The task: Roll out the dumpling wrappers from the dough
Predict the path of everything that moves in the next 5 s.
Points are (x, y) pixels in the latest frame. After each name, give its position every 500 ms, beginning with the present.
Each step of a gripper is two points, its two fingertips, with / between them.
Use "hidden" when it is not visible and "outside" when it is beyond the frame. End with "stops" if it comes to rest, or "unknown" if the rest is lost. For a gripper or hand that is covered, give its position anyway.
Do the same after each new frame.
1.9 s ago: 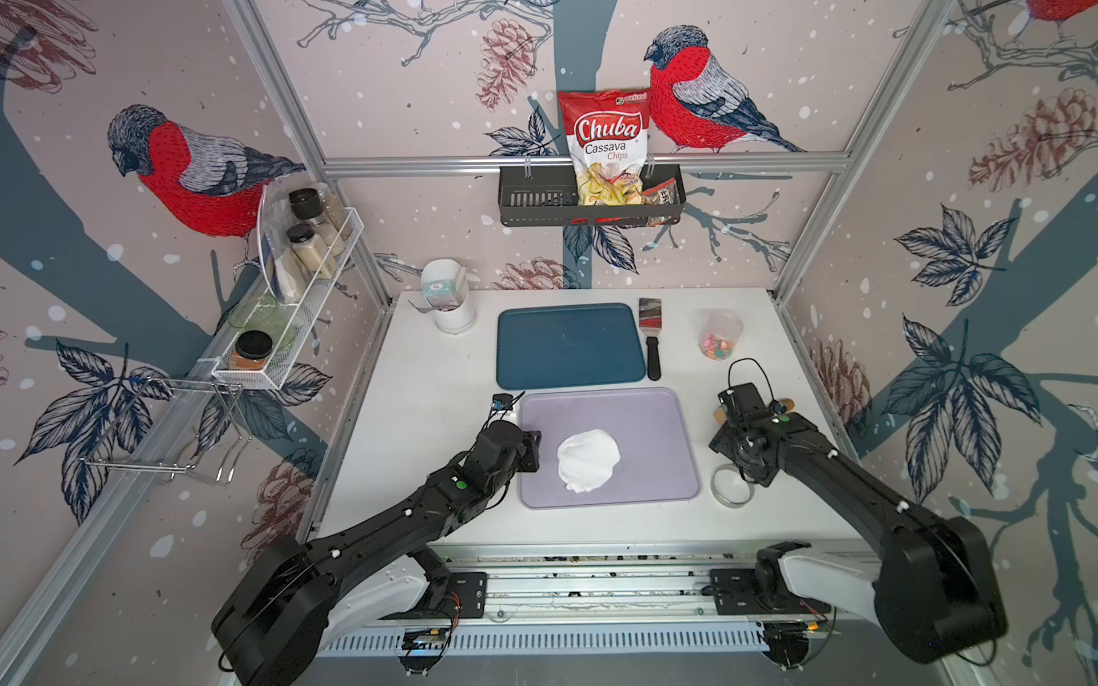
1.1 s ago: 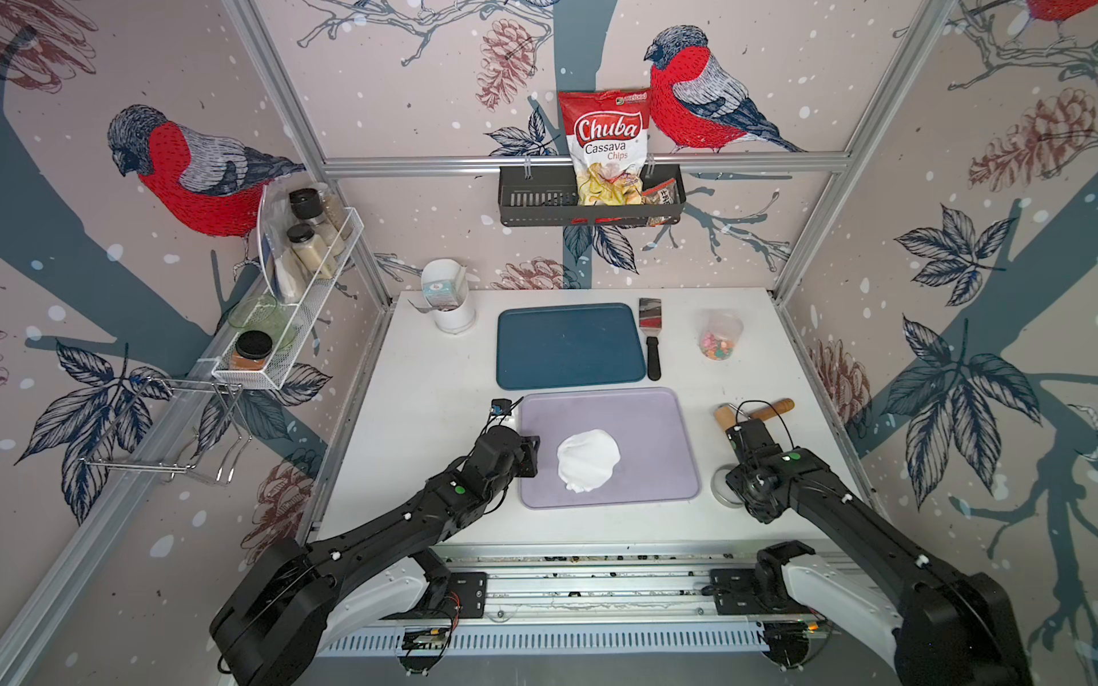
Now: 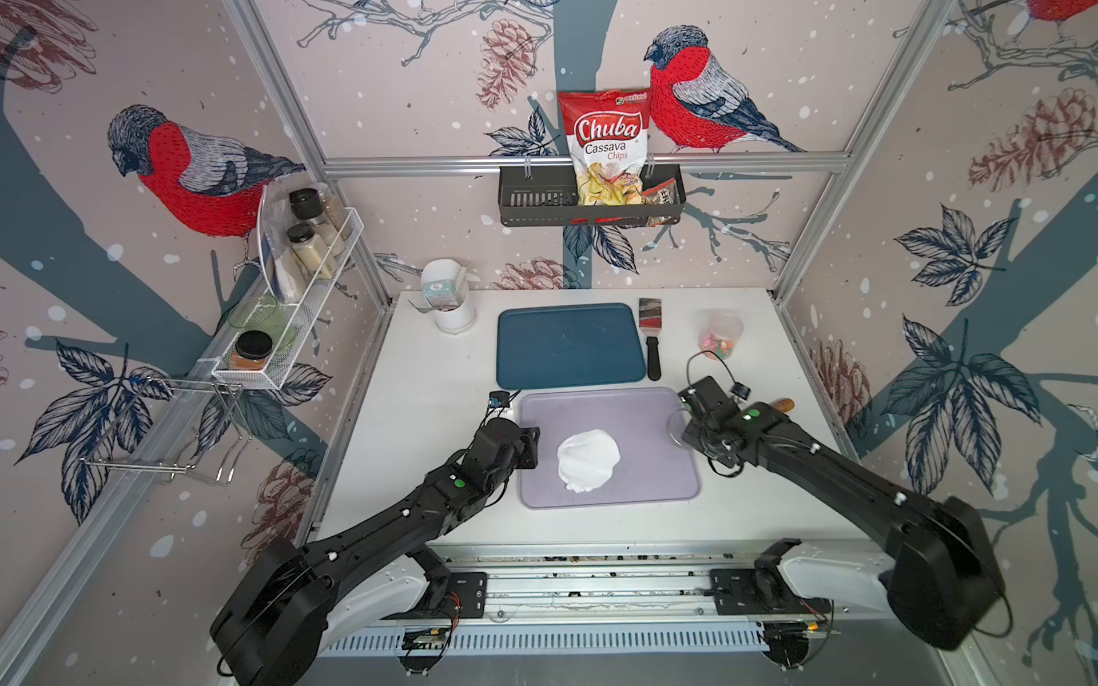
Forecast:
metal ring cutter: (686, 429) (592, 442) (589, 452) stops
robot's left gripper: (522, 430)/(537, 429) (503, 433)/(519, 429) (505, 438)/(522, 435) (508, 440)/(523, 437) (553, 443)/(564, 444) (569, 449)/(576, 451) stops
robot's right gripper: (702, 438)/(704, 439) (607, 436)/(609, 436) (605, 452)/(606, 451) (597, 450)/(610, 446) (604, 453)/(619, 451) (604, 450)/(613, 450) stops

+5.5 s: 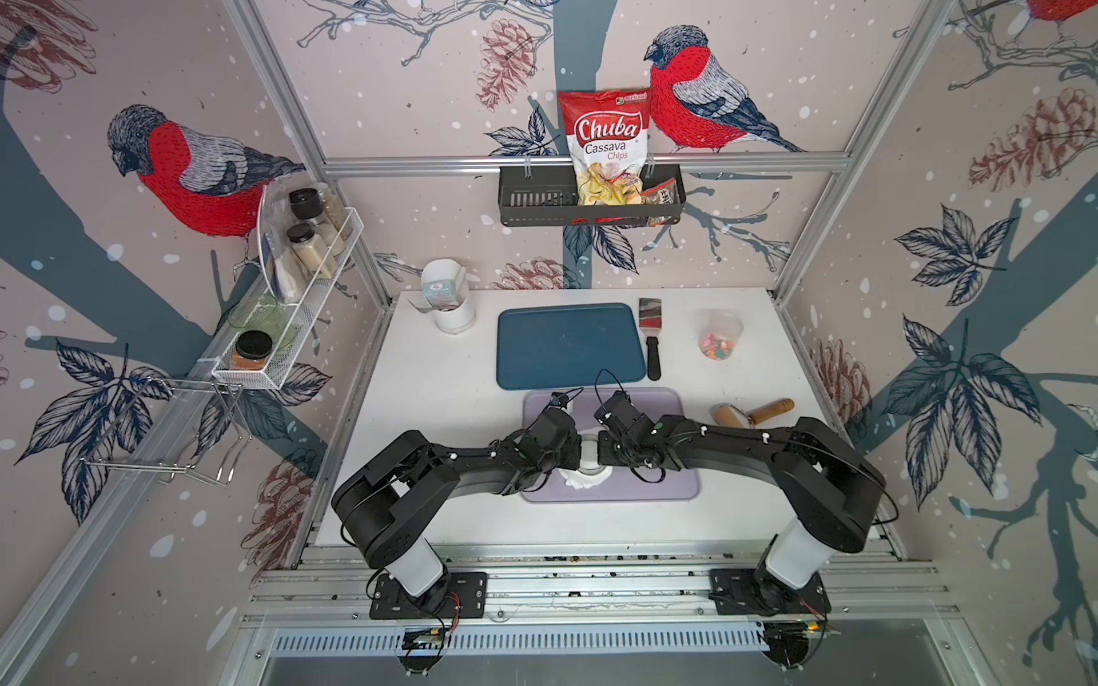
metal ring cutter: (588, 454) (590, 456) (591, 454) (592, 454) (592, 454) (594, 455) (595, 447) (615, 433) (659, 436) (703, 439) (722, 442)
robot's left gripper: (576, 447)/(578, 448) (577, 452)/(579, 452) (579, 449)/(581, 450) (578, 446)/(580, 446) (578, 446)/(579, 446) (577, 449)/(578, 450) (579, 438)/(580, 438) (573, 415)/(583, 417) (549, 416)/(563, 418) stops
robot's right gripper: (604, 456)/(606, 456) (607, 450)/(609, 450) (610, 450)/(612, 450) (609, 451)/(611, 451) (607, 452)/(609, 452) (609, 452)/(611, 452) (611, 442)/(613, 442) (626, 423)/(627, 423) (718, 426)/(719, 427) (753, 452)/(754, 452) (739, 452)/(740, 453)

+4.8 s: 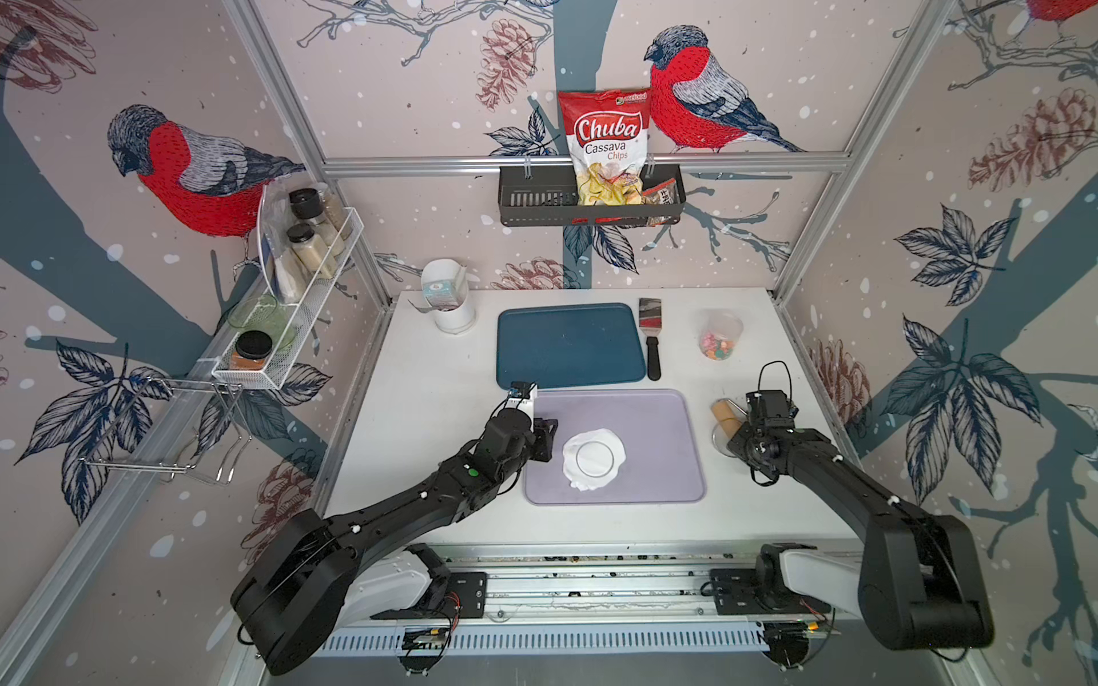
metal ring cutter: (729, 441) (718, 447) (721, 457) stops
robot's left gripper: (542, 420)/(556, 422) (539, 419)/(553, 421) (528, 421)/(543, 421) (525, 420)/(539, 420) (525, 403)/(541, 403) (524, 381)/(540, 380) (518, 383)/(533, 381) stops
robot's right gripper: (745, 452)/(747, 453) (736, 454)/(738, 455) (737, 478)/(738, 479) (737, 474)/(745, 481) (708, 403)/(734, 420) (655, 355)/(684, 362) (646, 369)/(670, 372) (647, 373)/(670, 376) (658, 367)/(683, 373) (653, 376)/(678, 381) (648, 355)/(670, 360)

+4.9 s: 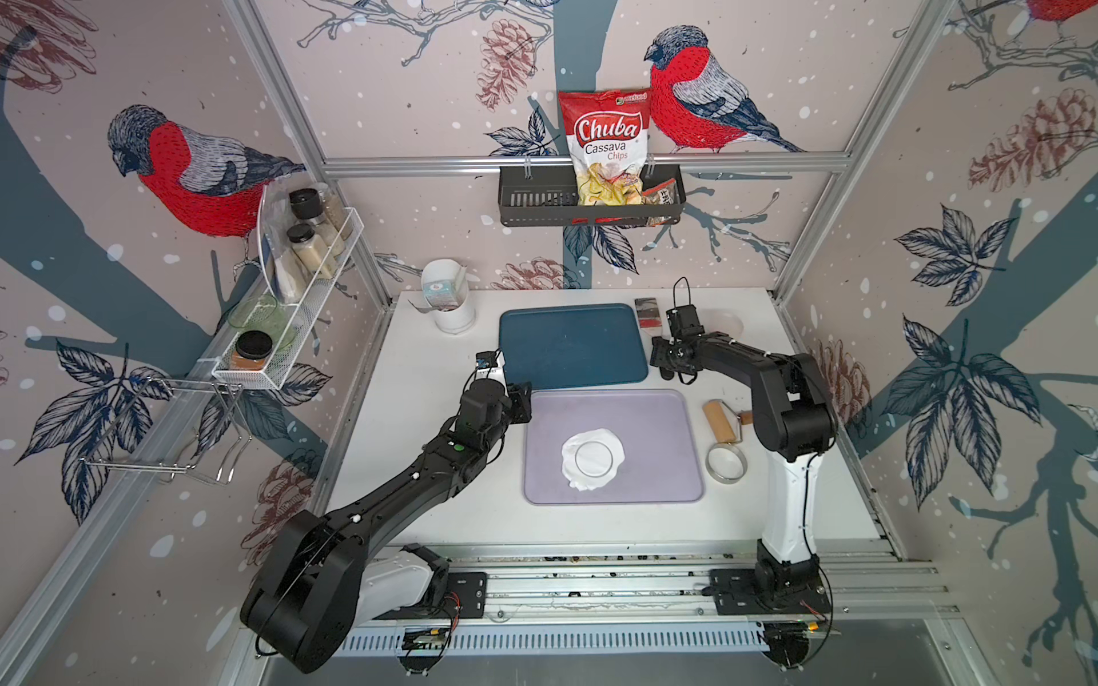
black-handled metal scraper: (655, 338) (655, 338) (656, 339) (662, 350) (651, 372) (644, 400) (640, 421) (638, 426) (631, 418) (620, 404) (608, 389)
robot's left gripper: (514, 385)/(529, 383) (514, 383)/(529, 381) (513, 381)/(528, 379) (511, 381)/(527, 380) (526, 374)/(544, 379) (565, 378)/(585, 402) (616, 401)/(628, 436) (638, 414)/(644, 450) (642, 419)/(646, 444) (641, 419)/(642, 423) (624, 381)/(629, 388)
robot's right gripper: (652, 358)/(675, 363) (647, 349)/(664, 352) (650, 351)/(663, 352) (657, 360)/(668, 360) (653, 365)/(664, 365) (643, 413)/(655, 412) (641, 430)/(653, 429) (638, 434)/(649, 432) (637, 436)/(648, 435) (634, 420)/(644, 419) (639, 361)/(668, 362)

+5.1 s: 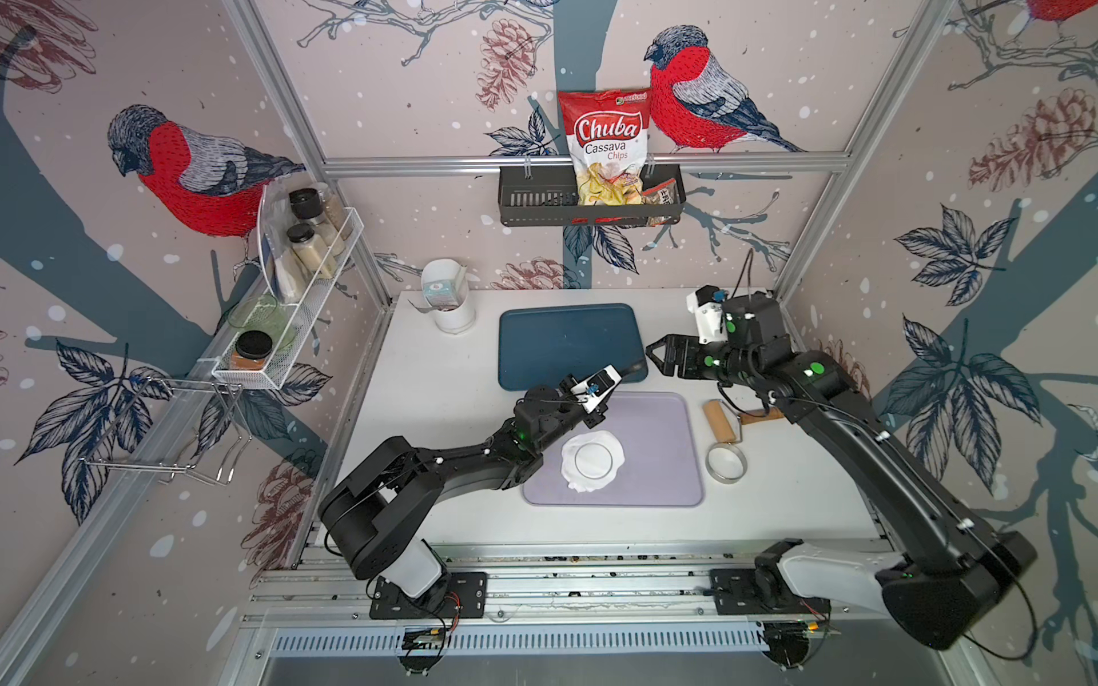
black-handled metal scraper: (606, 386) (607, 377) (608, 369) (612, 366) (619, 373) (626, 379) (625, 372) (622, 362) (617, 368) (619, 373) (622, 382)
robot's left gripper: (616, 371)/(621, 378) (607, 353)/(614, 356) (606, 355)/(612, 357) (610, 353)/(617, 355) (599, 358)/(621, 375) (626, 366)/(634, 383) (633, 369)/(635, 375) (620, 344)/(626, 350) (621, 346)/(628, 352) (614, 350)/(623, 356) (558, 372)/(580, 381)
robot's right gripper: (647, 350)/(678, 353) (625, 345)/(652, 336) (594, 337)/(613, 327) (593, 328)/(603, 322) (632, 328)/(640, 322) (617, 358)/(621, 349) (614, 359)/(617, 349) (605, 341)/(629, 322) (611, 324)/(630, 322) (612, 328)/(619, 328) (633, 335)/(641, 334)

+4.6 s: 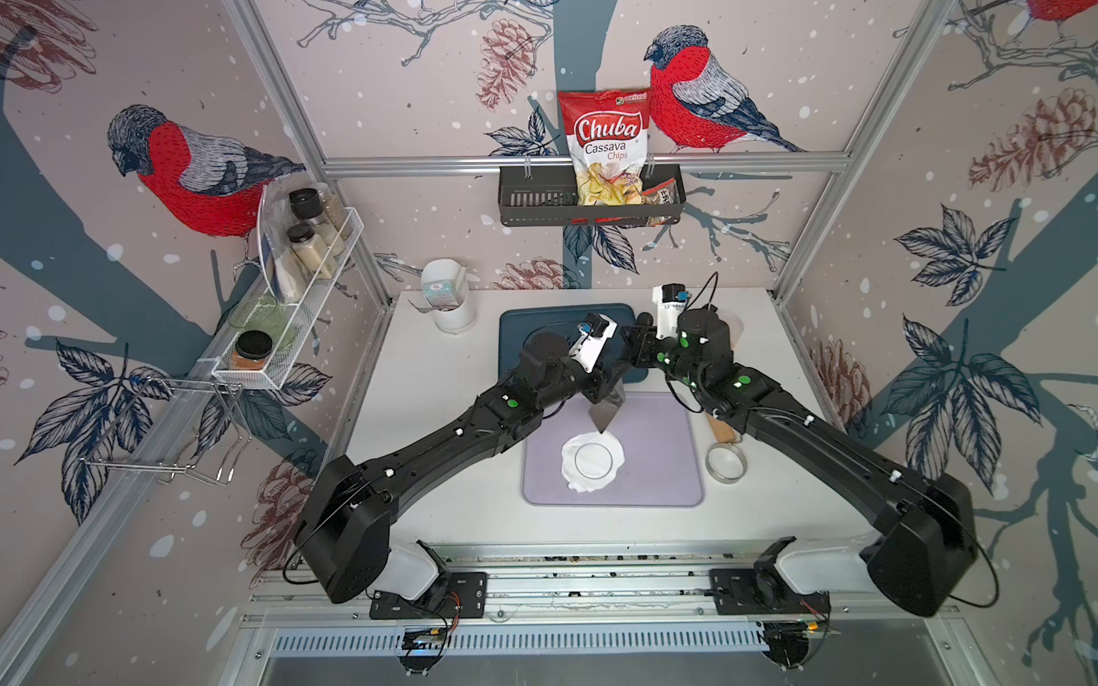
black-handled metal scraper: (619, 374) (623, 384) (602, 403) (594, 403) (592, 404) (589, 406) (587, 404) (589, 406) (592, 408) (596, 414) (584, 412)
robot's left gripper: (611, 347)/(629, 362) (539, 386)/(560, 390) (513, 444)/(529, 442) (515, 454)/(529, 452) stops
robot's right gripper: (621, 329)/(627, 329) (623, 342)/(630, 340) (595, 368)/(602, 365) (587, 368)/(594, 366) (585, 373)/(592, 370) (583, 375)/(590, 372) (582, 369)/(589, 366) (586, 376)/(593, 373) (590, 381)/(597, 378) (594, 392)/(601, 389) (582, 391)/(588, 388)

